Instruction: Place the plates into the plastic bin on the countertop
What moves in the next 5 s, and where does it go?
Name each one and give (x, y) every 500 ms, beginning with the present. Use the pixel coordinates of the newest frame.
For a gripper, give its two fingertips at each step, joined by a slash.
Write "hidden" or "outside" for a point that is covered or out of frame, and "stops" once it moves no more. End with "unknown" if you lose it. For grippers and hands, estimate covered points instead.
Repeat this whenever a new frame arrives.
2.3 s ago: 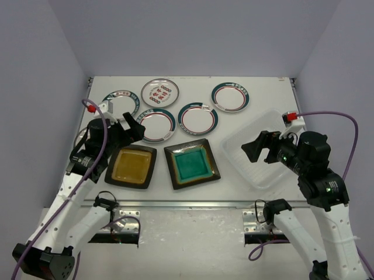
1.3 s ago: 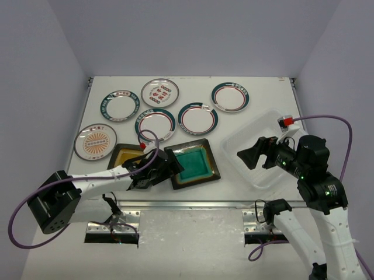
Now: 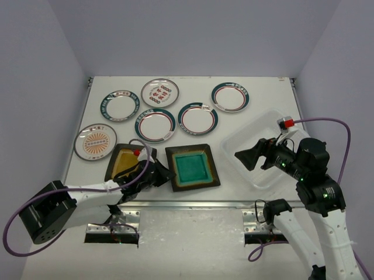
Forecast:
green square plate: (192, 167) (189, 171) (189, 168) (192, 160) (203, 149) (224, 137) (243, 134) (253, 141) (261, 147) (262, 152) (261, 153)
robot's left gripper: (174, 174)/(175, 174) (169, 175)/(169, 175) (170, 175)/(170, 174) (169, 162)/(169, 162) (181, 153)/(181, 153) (202, 137)/(202, 137) (233, 128)/(233, 128) (248, 129)/(248, 129) (248, 136)/(248, 136) (251, 127)/(259, 130) (173, 93)/(192, 89)
robot's right gripper: (237, 153)/(253, 148) (237, 153)/(253, 148) (237, 152)/(253, 148) (239, 146)/(256, 143) (255, 130)/(275, 130) (259, 130)/(281, 131) (266, 131)/(289, 131) (266, 135)/(289, 134) (263, 139)/(286, 137) (260, 140)/(282, 138) (252, 140)/(271, 137)

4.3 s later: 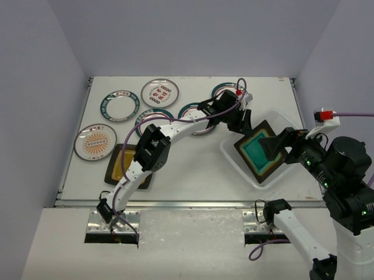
yellow square plate: (131, 166) (131, 166) (131, 166) (131, 166) (131, 166) (131, 166) (138, 170) (148, 171) (155, 159) (212, 126) (259, 116)
robot's left gripper: (248, 133)/(253, 135) (238, 118)/(255, 123) (113, 105)/(132, 92) (98, 136)/(120, 127) (97, 141)/(119, 133) (99, 141)/(121, 134) (99, 140)/(122, 134) (98, 140)/(121, 134) (97, 141)/(119, 134) (96, 141)/(118, 134) (99, 141)/(121, 134)
robot's right gripper: (261, 138)/(283, 137) (258, 140)/(280, 138) (224, 145)/(238, 143) (160, 173)/(176, 171) (142, 162)/(155, 166) (144, 163)/(151, 167) (150, 169)/(150, 170) (167, 173)/(167, 174) (166, 166)/(166, 166) (217, 126)/(217, 127) (274, 129)/(274, 130)

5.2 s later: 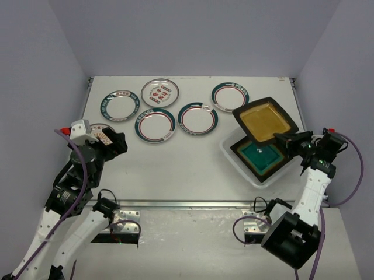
yellow square plate: (265, 121) (266, 140) (264, 148) (264, 153) stops
round plate with green and red rim: (155, 125) (155, 125) (155, 125) (155, 125) (155, 125) (155, 125) (155, 125) (157, 126) (150, 121) (230, 136) (255, 151)
robot's left gripper: (100, 141)/(123, 135) (104, 141)/(127, 136) (104, 141)/(126, 136) (103, 141)/(126, 136) (106, 141)/(129, 136) (143, 144)/(158, 133) (151, 145)/(157, 133) (149, 142)/(149, 142) (139, 137)/(139, 137) (210, 122)/(210, 122) (239, 141)/(239, 141)
robot's right gripper: (275, 134)/(275, 135) (276, 149)/(276, 150) (274, 157)/(274, 157) (275, 145)/(282, 163) (272, 137)/(282, 153) (230, 127)/(235, 131) (236, 147)/(240, 140) (235, 145)/(241, 140) (237, 143)/(245, 138) (253, 133)/(270, 131) (263, 136)/(282, 135)

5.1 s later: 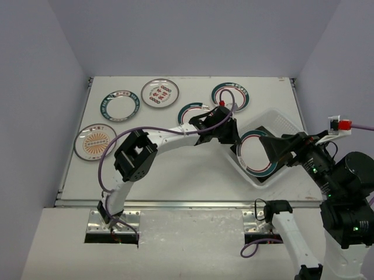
round plate with orange sunburst: (95, 142) (95, 142) (95, 142) (95, 142) (96, 141) (98, 139) (103, 135) (123, 98) (236, 123) (248, 140) (254, 143)
robot's left gripper: (240, 141)/(240, 141) (227, 125)/(246, 126) (121, 130)/(136, 116) (97, 170)/(103, 150) (98, 168)/(99, 150) (97, 157)/(97, 157) (94, 156)/(94, 156) (109, 114)/(109, 114) (213, 115)/(213, 115) (231, 130)/(231, 130) (238, 133)/(238, 133)
robot's right gripper: (263, 136)/(282, 135) (261, 137)/(280, 136) (240, 142)/(254, 139) (234, 145)/(244, 142) (233, 148)/(243, 143) (233, 148)/(243, 143) (234, 146)/(245, 141) (236, 141)/(249, 137) (263, 132)/(282, 129) (271, 136)/(292, 134) (269, 137)/(290, 136)

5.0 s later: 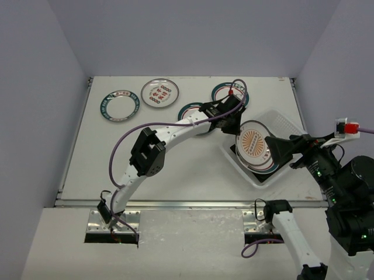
round plate with green and red rim: (258, 153) (259, 153) (264, 153) stops
round plate with orange sunburst: (254, 143) (259, 143) (266, 146) (266, 149) stops
round plate with green and red rim: (198, 118) (198, 118) (198, 118) (198, 118) (198, 118) (198, 118) (198, 118) (198, 118) (198, 118) (196, 119) (189, 125)
robot's left gripper: (238, 133)/(238, 133) (243, 134)/(243, 134) (250, 137)/(250, 137) (245, 136)/(245, 136) (249, 142)/(249, 142) (247, 137)/(262, 138) (228, 115)/(246, 116) (164, 128)/(180, 120) (167, 130)/(178, 119) (181, 123)/(184, 120) (173, 130)/(173, 130)
robot's right gripper: (269, 137)/(290, 136) (269, 138)/(291, 137) (268, 138)/(289, 136) (265, 138)/(286, 137) (264, 139)/(285, 137) (263, 140)/(283, 137) (261, 140)/(281, 137) (252, 142)/(271, 139) (246, 148)/(262, 142) (244, 149)/(260, 143) (238, 148)/(251, 142)

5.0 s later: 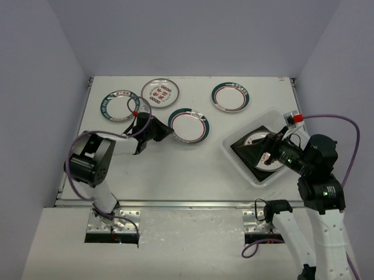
round plate with green and red rim: (188, 125) (198, 138) (206, 147) (253, 138) (267, 147) (265, 150) stops
round plate with lettered green rim: (120, 106) (120, 106) (120, 106) (120, 106) (120, 106) (120, 106) (120, 106) (120, 106) (120, 106) (120, 106) (113, 114)
robot's left gripper: (173, 130)/(173, 130) (176, 141)/(176, 141) (174, 140)/(185, 137) (140, 129)/(157, 123) (150, 144)/(166, 140) (154, 146)/(170, 142) (152, 145)/(169, 139) (114, 139)/(123, 122) (112, 133)/(114, 116) (117, 121)/(117, 119) (112, 129)/(112, 129)
robot's right gripper: (238, 148)/(251, 142) (220, 135)/(230, 138) (222, 142)/(222, 142) (279, 140)/(279, 140) (276, 149)/(280, 158) (282, 143)/(294, 158) (272, 141)/(289, 153) (237, 132)/(245, 136) (225, 153)/(232, 146) (225, 154)/(233, 147) (220, 144)/(227, 140)

